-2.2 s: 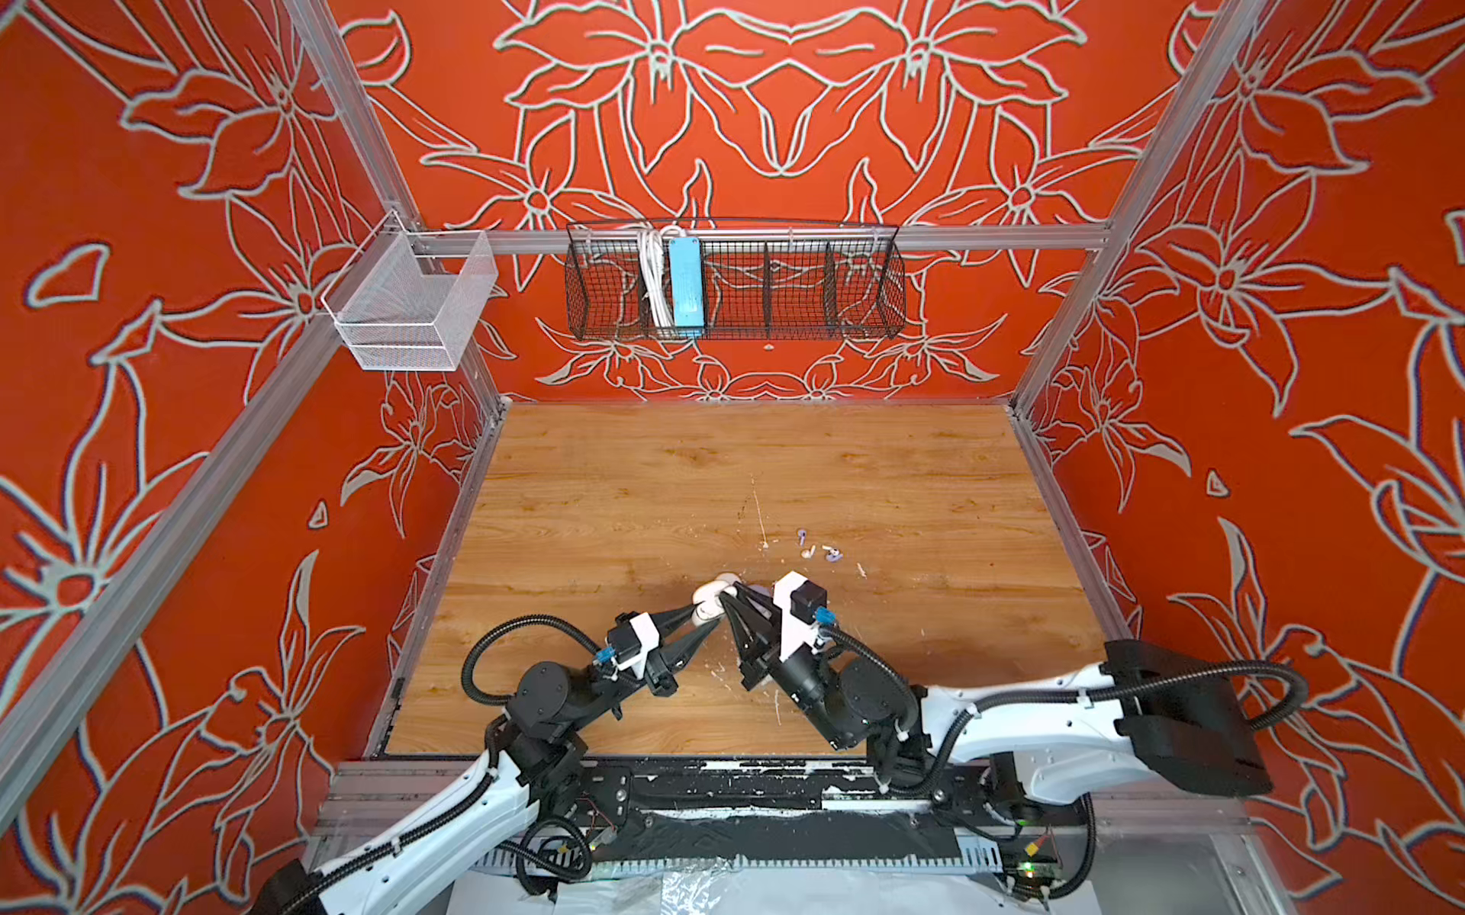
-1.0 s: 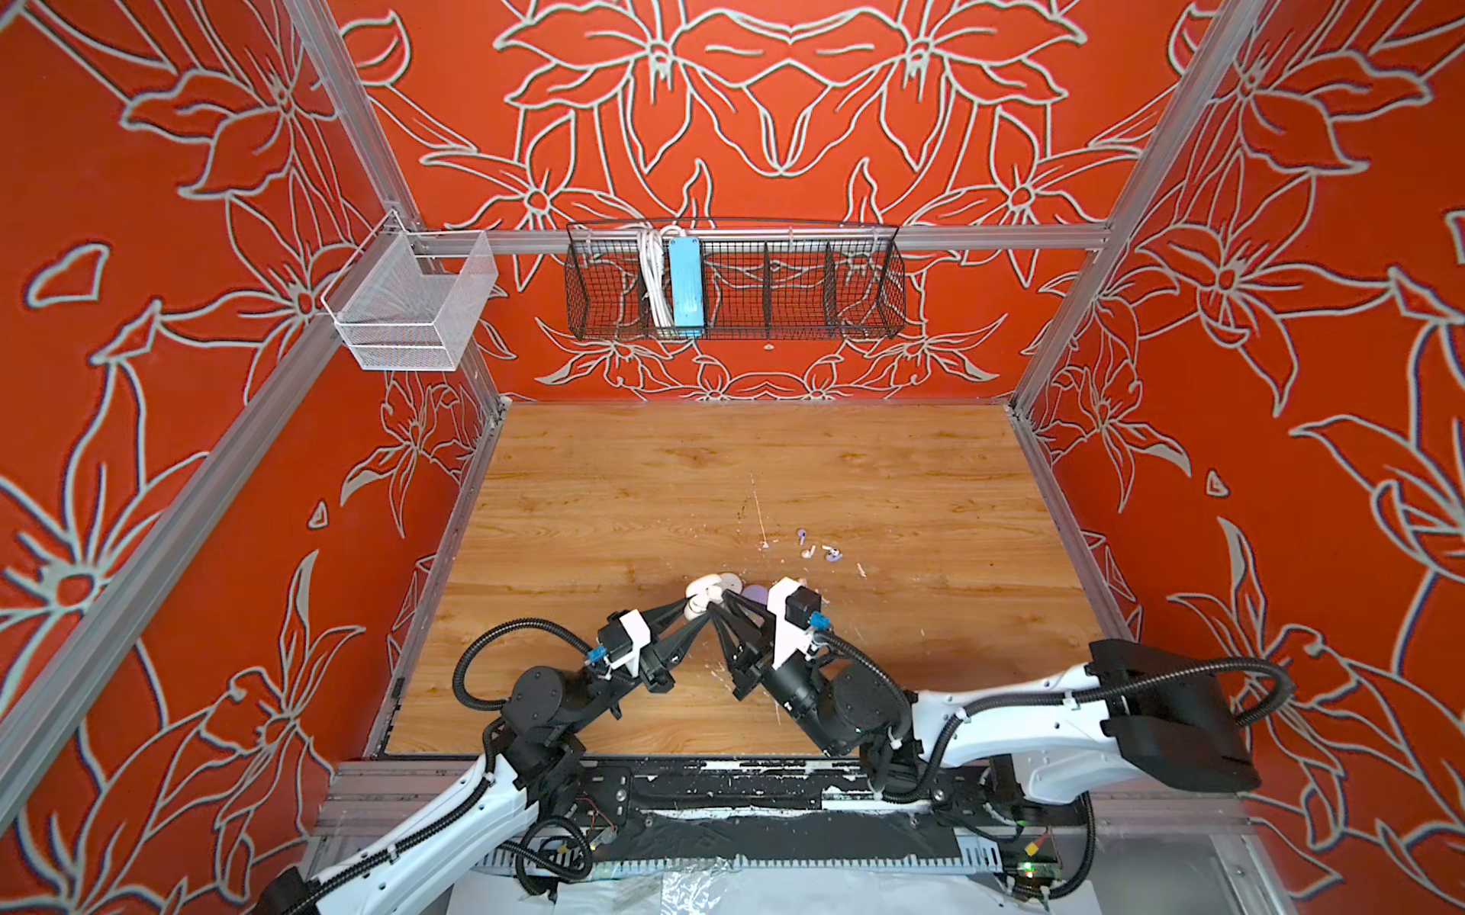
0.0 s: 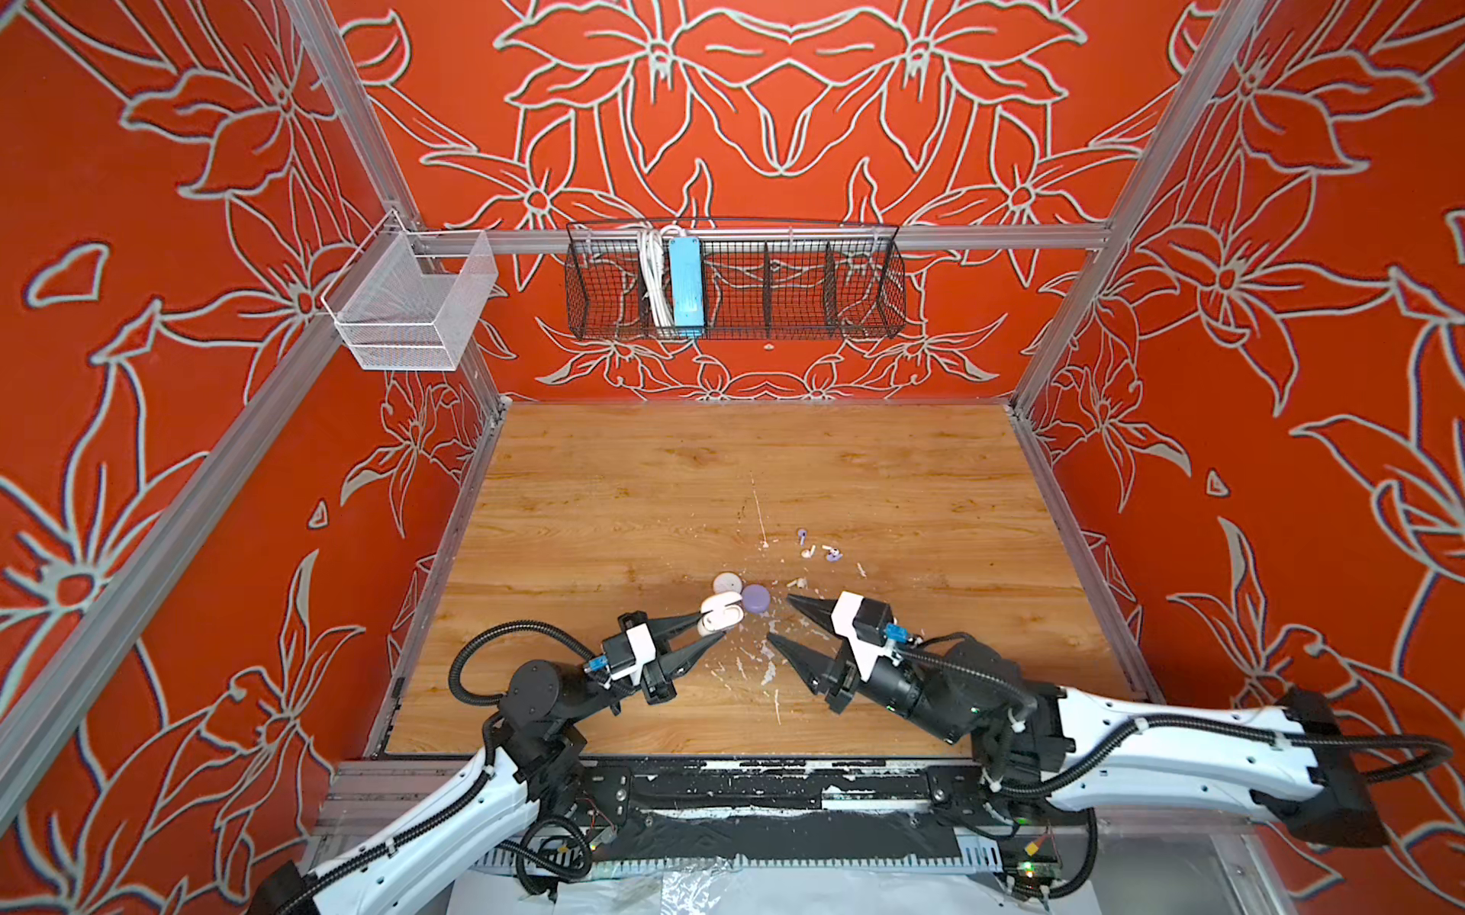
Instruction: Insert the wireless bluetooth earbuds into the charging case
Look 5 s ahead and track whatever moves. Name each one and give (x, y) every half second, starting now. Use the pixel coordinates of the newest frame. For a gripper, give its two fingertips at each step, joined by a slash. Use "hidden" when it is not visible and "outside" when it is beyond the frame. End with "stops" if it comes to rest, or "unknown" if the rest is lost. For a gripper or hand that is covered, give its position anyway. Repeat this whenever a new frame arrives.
cream earbud charging case: (721, 611) (735, 627) (737, 627) (732, 614) (728, 602) (707, 583) (705, 572) stops
left gripper: (707, 613)/(728, 629) (723, 627)/(742, 645) (726, 627)/(742, 645) (720, 614)/(737, 632) (714, 602)/(732, 620) (698, 588)/(717, 602) stops
right gripper: (767, 634)/(785, 595) (748, 657)/(771, 620) (739, 647)/(760, 618) (738, 636)/(759, 612) (737, 624)/(758, 606) (785, 560)/(810, 542) (801, 597)/(815, 581) (792, 595)/(806, 581) stops

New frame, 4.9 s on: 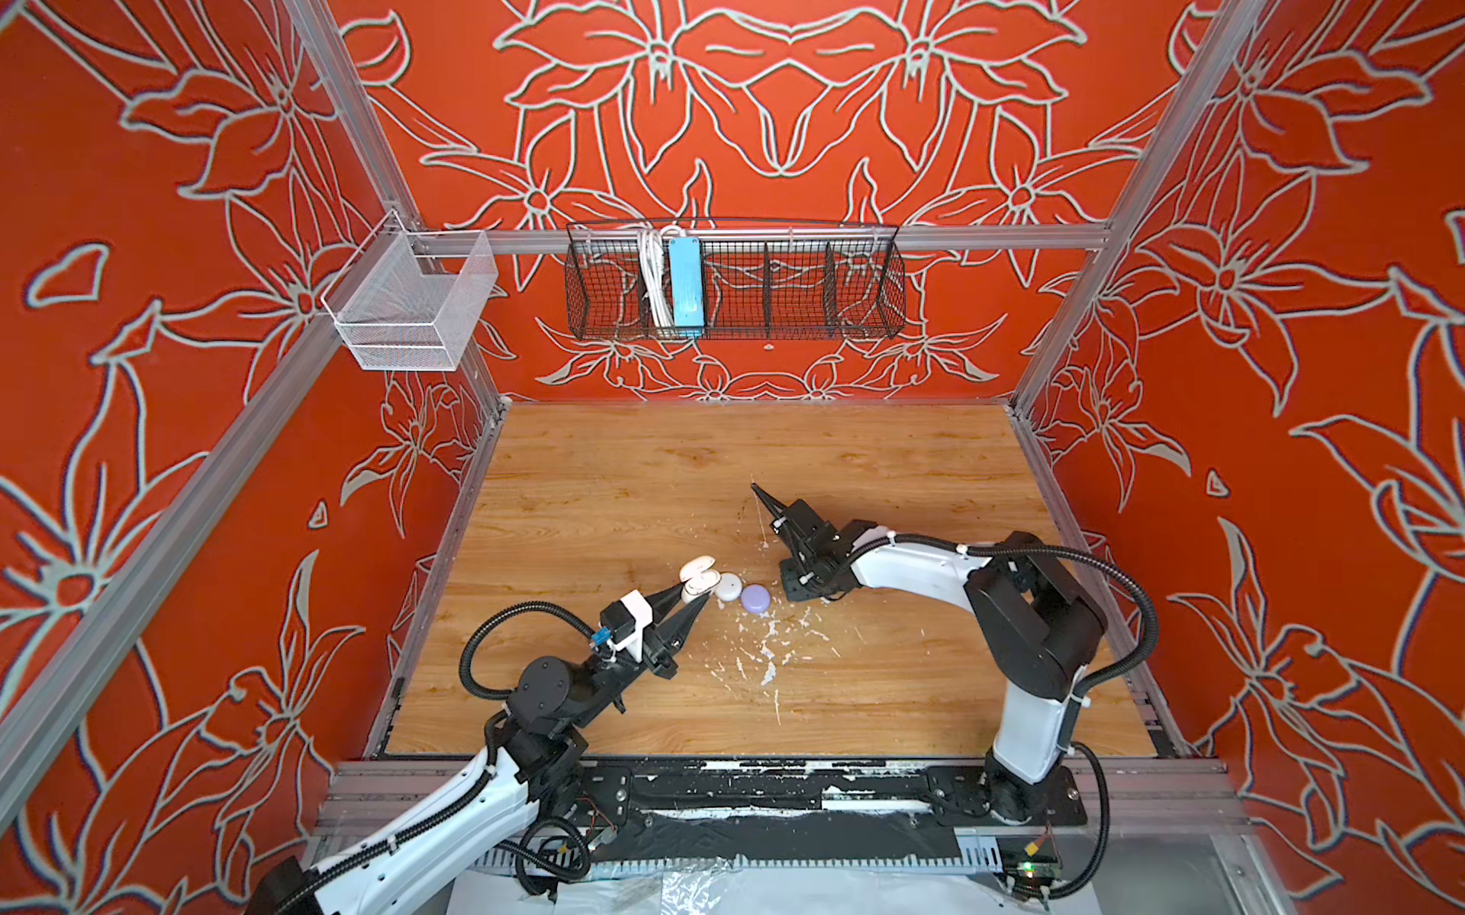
cream earbud charging case: (698, 574) (700, 576) (702, 576) (705, 576) (716, 578) (719, 588) stops
cream wireless earbud: hidden hidden hidden hidden (742, 570) (727, 581) (723, 589) (723, 590) (722, 592) (720, 595) hidden
right gripper: (792, 588)/(801, 581) (790, 588)/(798, 581) (798, 592)/(805, 585) (791, 589)/(798, 582) (752, 575)/(759, 567) (727, 581)/(734, 572) (725, 587)/(732, 580) (726, 588)/(732, 581) (723, 589)/(731, 583) stops

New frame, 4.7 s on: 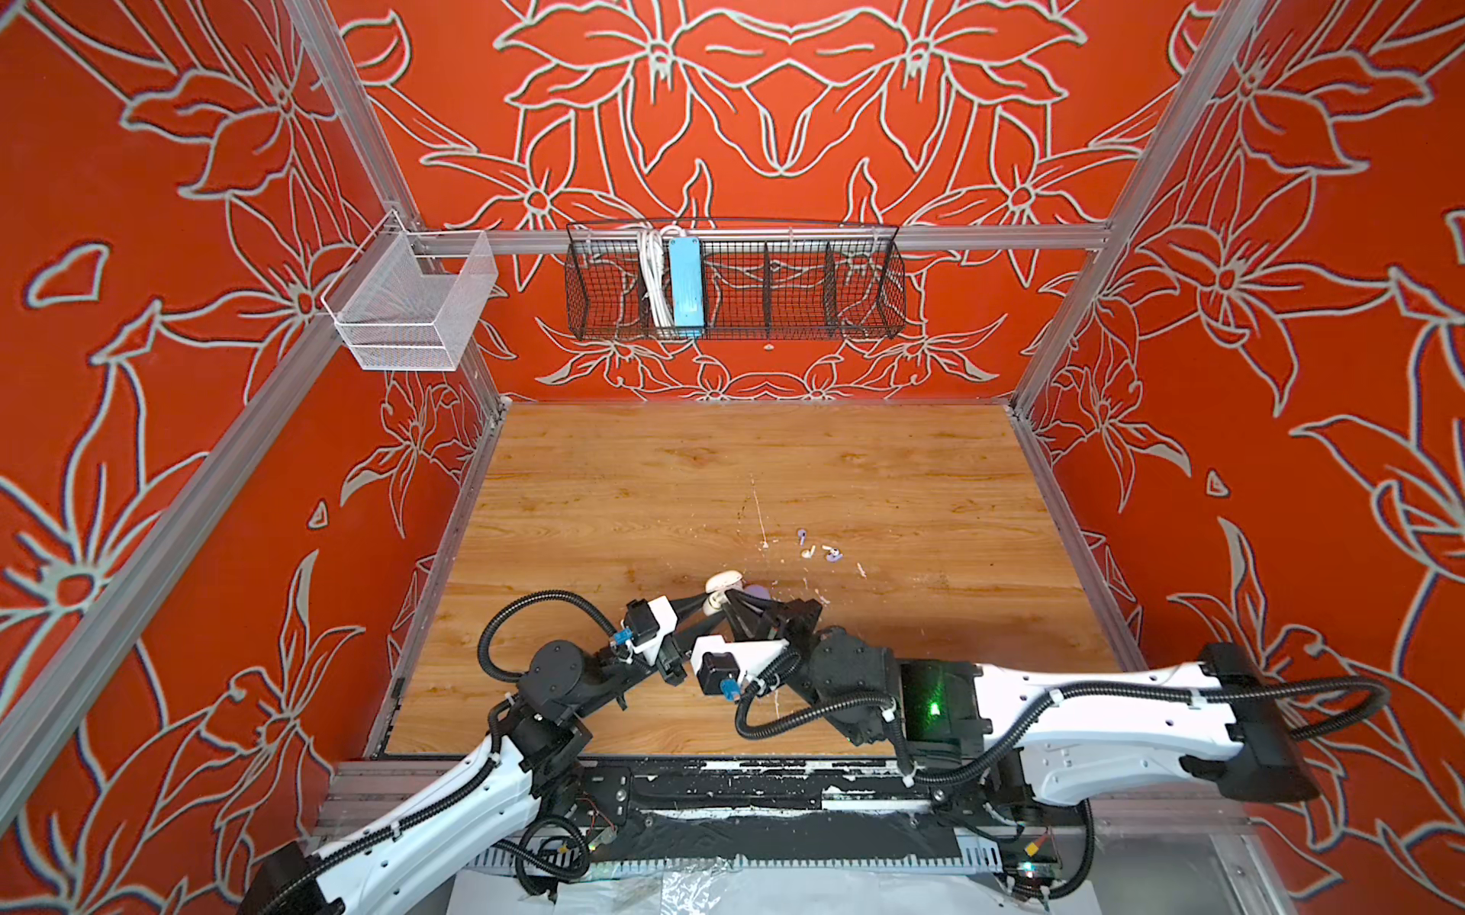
cream earbud charging case: (721, 590) (723, 595) (723, 597) (726, 599) (726, 600) (732, 604) (744, 620) (750, 626) (721, 583) (647, 530) (652, 549)
left gripper: (710, 595)/(723, 613) (712, 599)/(726, 618) (712, 599)/(726, 620) (714, 602)/(728, 620) (714, 602)/(731, 620) (719, 603)/(736, 622) (735, 614)/(747, 635) (744, 616)/(753, 638) (707, 578)/(726, 592) (636, 530)/(655, 533) (648, 540)/(659, 558)
right gripper: (726, 599)/(730, 590) (726, 602)/(730, 595) (726, 604)/(730, 597) (727, 607)/(730, 597) (739, 624)/(740, 593) (766, 595)/(787, 554) (764, 610)/(766, 577) (767, 620)/(754, 593) (789, 613)/(778, 587) (801, 624)/(791, 592) (776, 631)/(762, 599)

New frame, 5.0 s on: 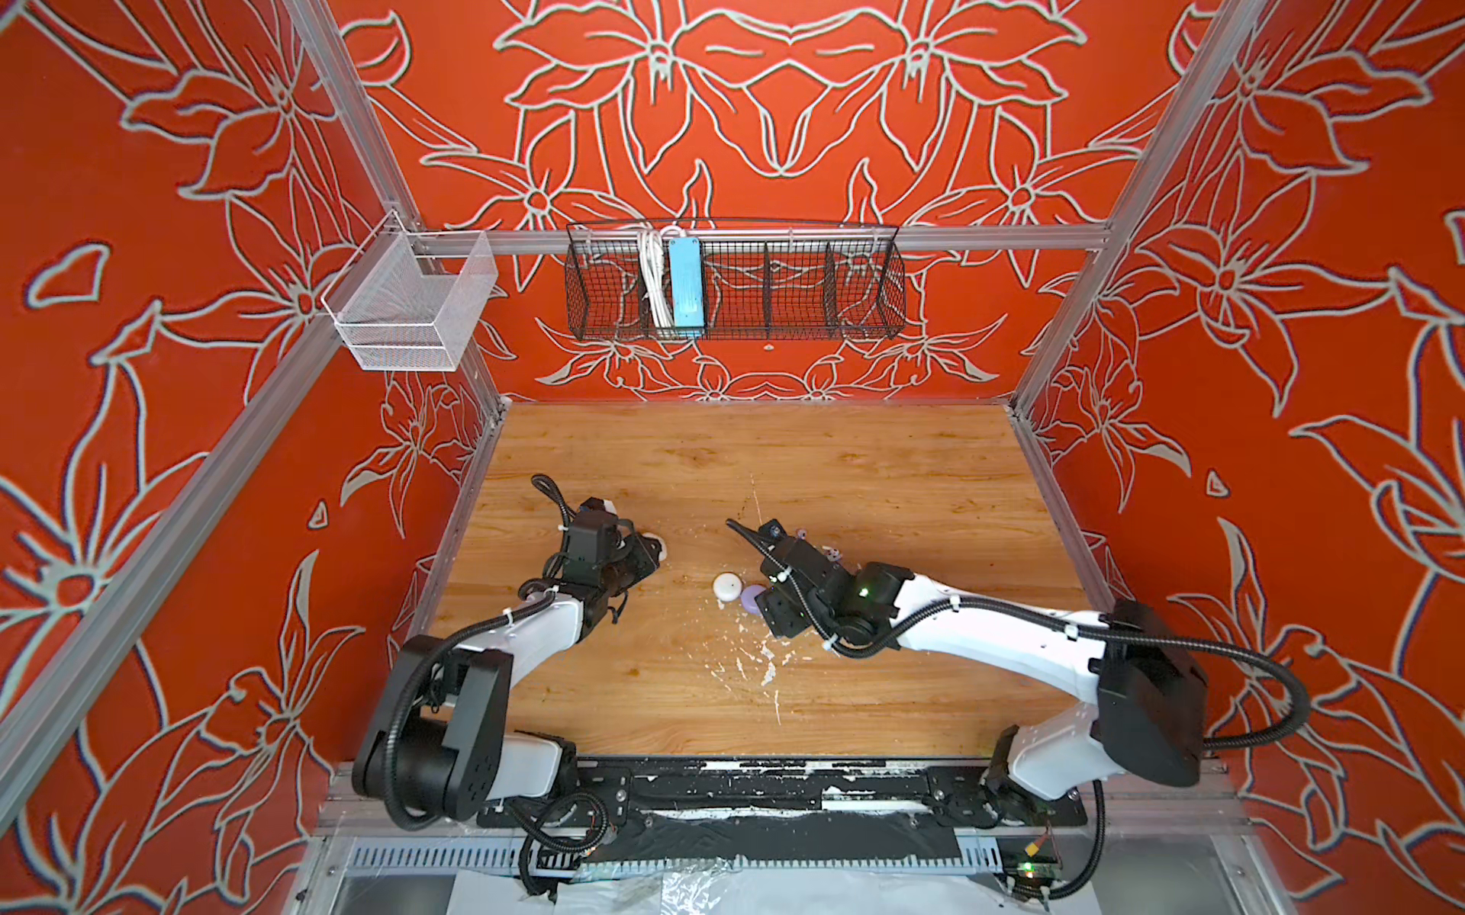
round white charging case: (728, 586) (728, 586) (728, 586) (728, 586) (728, 586) (725, 587) (711, 593) (700, 595) (698, 595) hidden hidden
left gripper: (648, 540)/(659, 558) (650, 556)/(659, 570) (650, 554)/(657, 572) (635, 536)/(647, 559) (627, 528)/(639, 556) (627, 528)/(639, 556) (624, 531)/(636, 558) (605, 541)/(624, 566) (586, 549)/(609, 572) stops
right gripper: (776, 631)/(762, 599) (748, 629)/(732, 597) (748, 627)/(735, 595) (739, 610)/(725, 582) (742, 590)/(726, 567) (739, 593)/(723, 570) (725, 608)/(709, 581) (713, 628)/(696, 594) (717, 634)/(696, 602) (714, 627)/(693, 602) (712, 621)/(691, 601)

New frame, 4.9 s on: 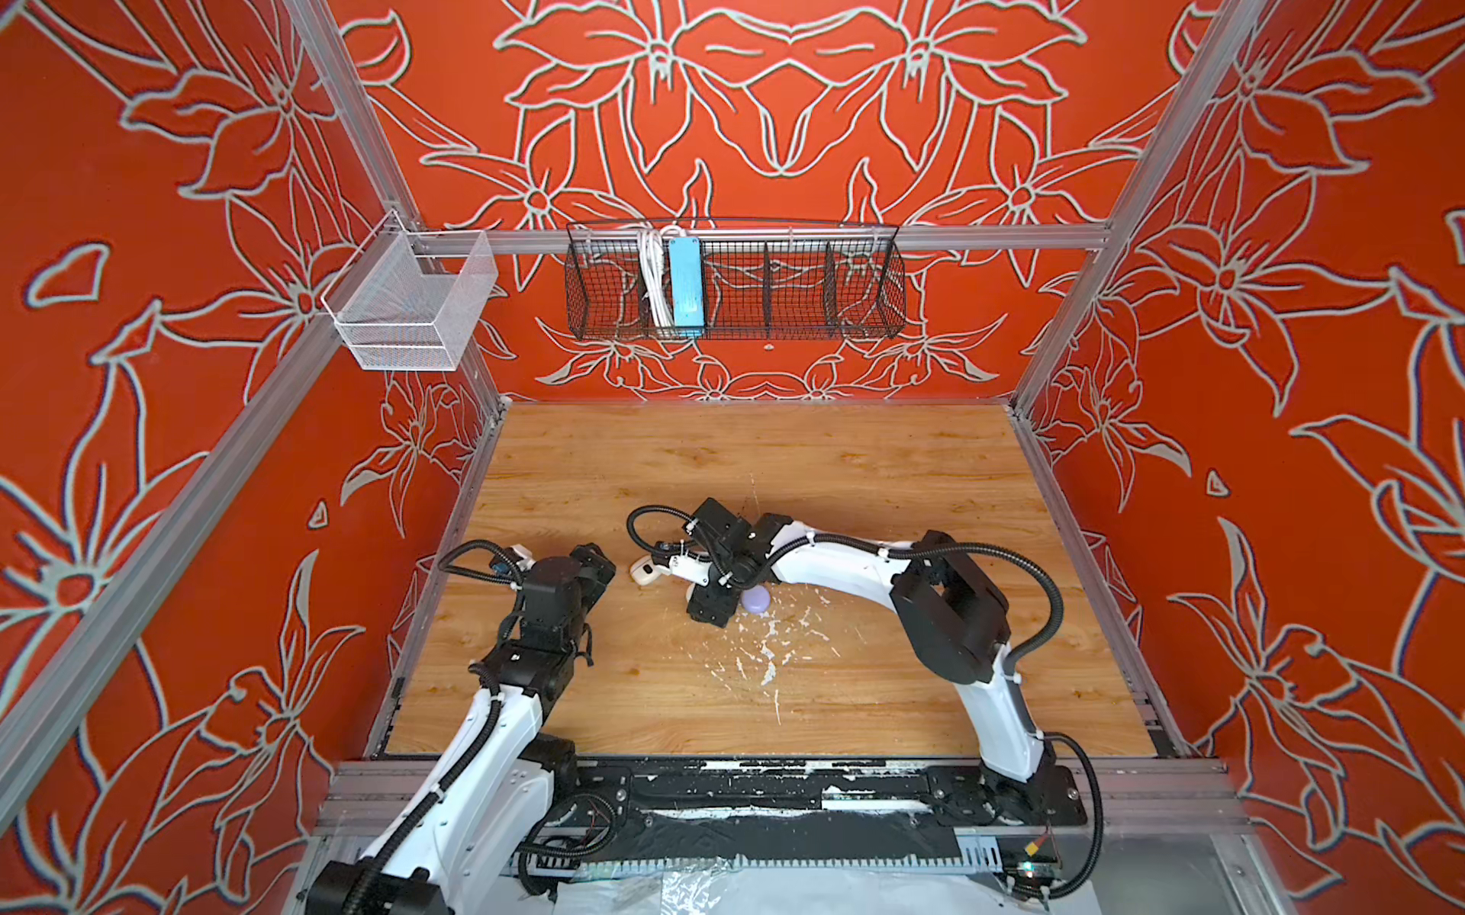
round white charging case: hidden hidden hidden (699, 595) (718, 593) (746, 572) (764, 555) (761, 554) (756, 556) stops
left gripper: (593, 544)/(614, 570) (594, 544)/(615, 570) (595, 544)/(616, 570) (599, 542)/(618, 569) (626, 534)/(643, 564) (691, 542)/(710, 560) (728, 548)/(744, 568) (746, 553)/(756, 572) stops
right gripper: (712, 622)/(691, 602) (712, 618)/(690, 599) (712, 616)/(689, 598) (715, 618)/(691, 601) (729, 615)/(715, 593) (745, 589)/(754, 560) (758, 571)/(771, 537) (757, 570)/(770, 536) (753, 575)/(765, 538) stops

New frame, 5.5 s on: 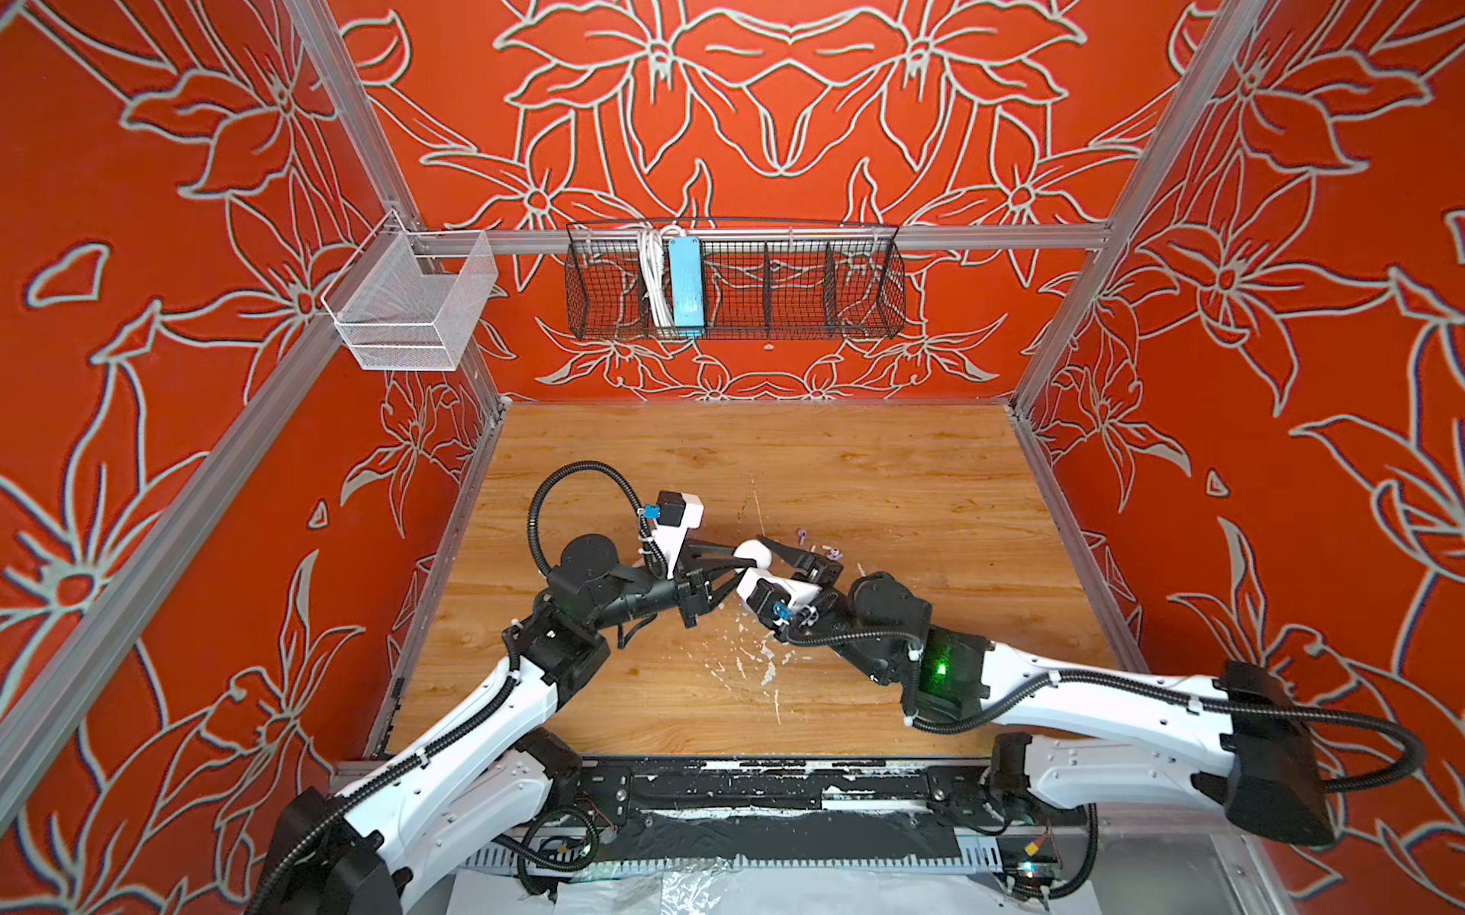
round white charging case: (753, 556) (755, 554) (756, 549) (758, 547) (761, 550) (753, 571) (755, 588) (759, 604) stops
left gripper: (746, 547)/(758, 563) (746, 547)/(758, 560) (748, 542)/(760, 558) (749, 540)/(762, 558) (750, 543)/(764, 561) (744, 564)/(757, 582) (746, 579)/(759, 598) (750, 595)/(762, 615) stops
right gripper: (748, 574)/(760, 538) (751, 572)/(762, 535) (751, 569)/(762, 530) (753, 568)/(765, 526) (753, 579)/(772, 520) (757, 600)/(794, 535) (787, 596)/(831, 536) (778, 609)/(812, 557) (762, 628)/(792, 588) (765, 619)/(795, 583) (767, 613)/(801, 576)

